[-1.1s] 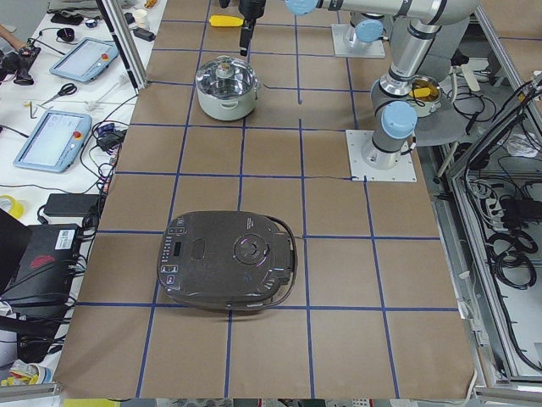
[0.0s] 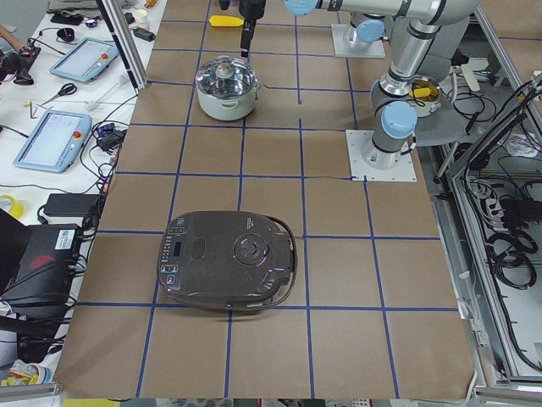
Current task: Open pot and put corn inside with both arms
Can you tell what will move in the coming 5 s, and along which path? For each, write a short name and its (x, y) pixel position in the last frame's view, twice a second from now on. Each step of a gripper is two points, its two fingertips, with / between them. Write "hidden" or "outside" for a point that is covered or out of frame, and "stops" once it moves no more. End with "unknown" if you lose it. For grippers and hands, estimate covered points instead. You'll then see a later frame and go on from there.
glass pot lid: (225, 75) (225, 75) (225, 75) (225, 75) (225, 75) (225, 75) (225, 75) (225, 75) (225, 76) (220, 88) (216, 99)
robot's left gripper: (244, 58)/(248, 42) (244, 58)/(248, 41) (240, 64)/(242, 48) (240, 61)/(241, 44) (240, 61)/(242, 44) (229, 70)/(230, 54) (222, 79)/(222, 63) (226, 78)/(225, 63) (226, 77)/(226, 67) (223, 74)/(223, 66) (221, 71)/(222, 62)
robot's right gripper: outside outside outside outside outside outside outside (226, 7)/outside (222, 21)/(227, 12) (224, 30)/(228, 21) (226, 33)/(230, 25)

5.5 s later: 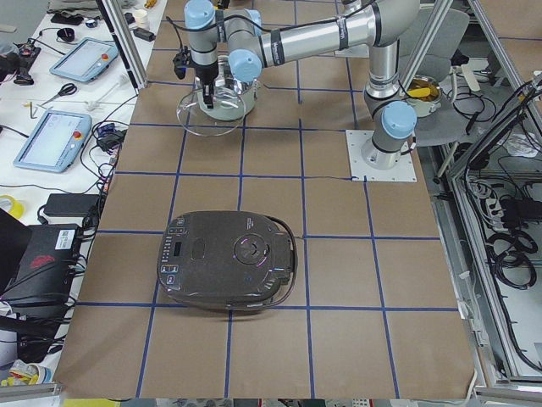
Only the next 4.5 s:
glass pot lid: (211, 111) (218, 157) (222, 166) (226, 172) stops
yellow corn cob: hidden (219, 19) (225, 39) (230, 60) (230, 72) (227, 81) (226, 84) (224, 88) stops
robot's left gripper: (211, 109)/(211, 99) (217, 157)/(217, 146) (224, 170)/(225, 159) (227, 172)/(228, 162) (228, 178)/(230, 159) (228, 175)/(230, 156) (228, 172)/(230, 153) (226, 139)/(227, 120) (237, 86)/(237, 69) (256, 65)/(257, 49)
robot's right gripper: (223, 24)/(226, 19) (219, 27)/(222, 23) (222, 39)/(225, 35) (230, 67)/(234, 62) (233, 85)/(235, 80) (228, 90)/(230, 84) (220, 77)/(227, 64) (215, 49)/(222, 36) (230, 5)/outside outside

